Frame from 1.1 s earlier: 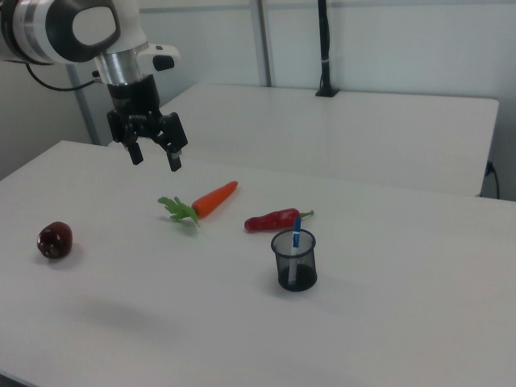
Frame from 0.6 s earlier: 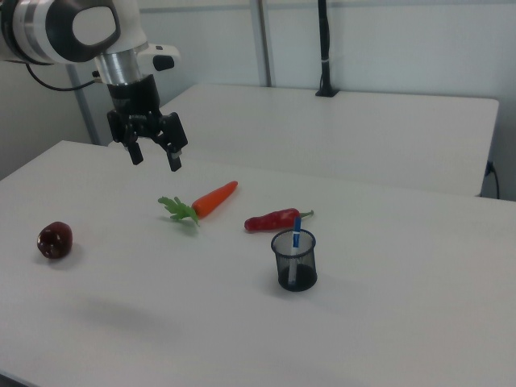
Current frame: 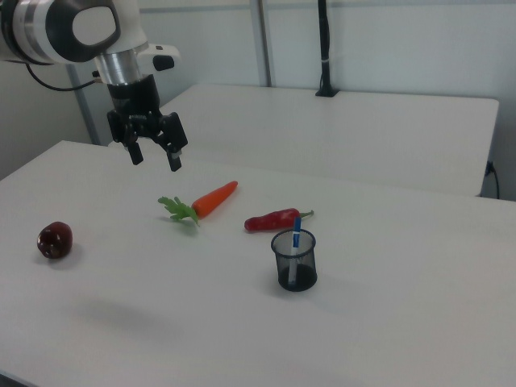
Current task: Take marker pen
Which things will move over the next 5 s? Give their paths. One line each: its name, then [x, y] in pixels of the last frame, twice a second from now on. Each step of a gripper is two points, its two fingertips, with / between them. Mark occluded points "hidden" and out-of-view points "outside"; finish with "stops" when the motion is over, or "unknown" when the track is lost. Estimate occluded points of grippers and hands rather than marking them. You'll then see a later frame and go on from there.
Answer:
blue and white marker pen: [295, 251] [295, 251] [295, 251] [295, 251] [295, 251] [295, 251] [295, 248] [296, 245] [291, 238] [272, 217] [253, 197]
gripper: [177, 169]/[142, 163] [190, 167]/[156, 160] [236, 182]/[201, 175] [289, 207]/[252, 200] [310, 219]/[274, 215] [313, 226]/[290, 222] [307, 226]/[294, 224] [305, 224]/[297, 223] [305, 211]/[298, 210] [312, 179]/[305, 179] [292, 155]/[285, 153]

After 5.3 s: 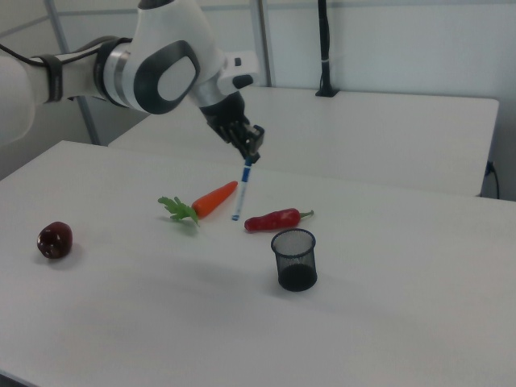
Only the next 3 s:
blue and white marker pen: [244, 186] [191, 212] [147, 236] [150, 257] [153, 272] stops
gripper: [257, 160]/[251, 158] [195, 183]/[189, 181] [159, 213]/[153, 211] [163, 238]/[157, 236] [177, 250]/[168, 247] [188, 232]/[159, 225] [175, 198]/[144, 191]

